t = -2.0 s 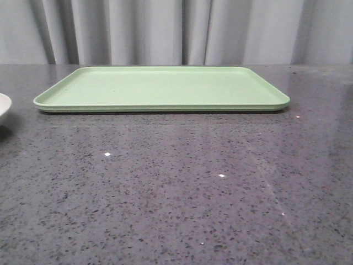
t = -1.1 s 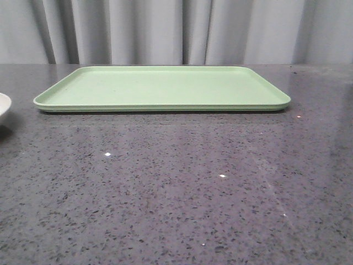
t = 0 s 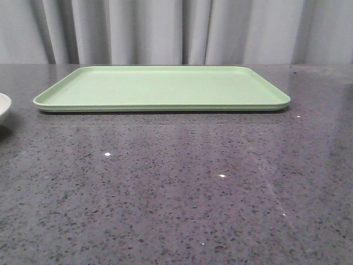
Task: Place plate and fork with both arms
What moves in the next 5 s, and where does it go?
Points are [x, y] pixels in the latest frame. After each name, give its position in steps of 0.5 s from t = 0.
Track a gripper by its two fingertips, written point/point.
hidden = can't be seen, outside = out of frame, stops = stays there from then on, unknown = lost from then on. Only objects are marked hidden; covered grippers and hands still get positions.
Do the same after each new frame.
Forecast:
pale pink plate: [3, 108] [3, 108] [3, 108] [3, 108] [3, 108] [3, 108] [3, 108] [4, 105] [12, 90] [32, 55] [76, 45]
yellow plastic fork: hidden hidden hidden hidden hidden hidden hidden hidden hidden [28, 49] [89, 50]
robot's left gripper: outside outside outside outside outside outside outside outside outside outside [29, 25]/[30, 24]

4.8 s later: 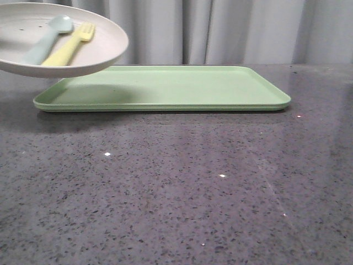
pale pink plate: [56, 40] [106, 51] [156, 61] [156, 73] [157, 81] stops
yellow plastic fork: [68, 47] [121, 55] [173, 62] [172, 74] [173, 80] [175, 81] stops
light blue plastic spoon: [47, 40] [101, 50] [155, 60] [155, 72] [156, 79] [158, 80] stops
robot's left gripper: outside [72, 34]/[73, 33] [96, 52]/[97, 52] [97, 63]/[99, 62] [93, 64]/[105, 58] [91, 61]/[104, 53] [64, 14]/[79, 8] outside outside outside outside
robot's right gripper: outside outside outside outside outside outside outside outside outside outside [176, 20]/[201, 25]

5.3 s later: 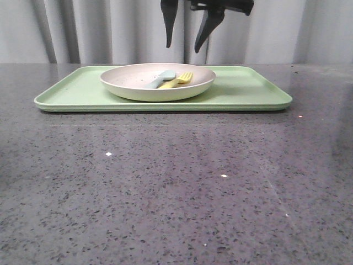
yellow plastic fork: [176, 82] [176, 82] [176, 82] [175, 82] [187, 65] [243, 2] [259, 17] [243, 64] [240, 77] [235, 83] [230, 89]
robot's right gripper: [169, 38]/[192, 44] [164, 66]/[186, 72] [162, 77]/[184, 83] [170, 80]/[174, 82] [180, 57]/[184, 59] outside [251, 15]/[256, 16] [232, 69]/[237, 70] [229, 71]/[241, 72] [231, 70]/[247, 72] [238, 10]/[248, 12]

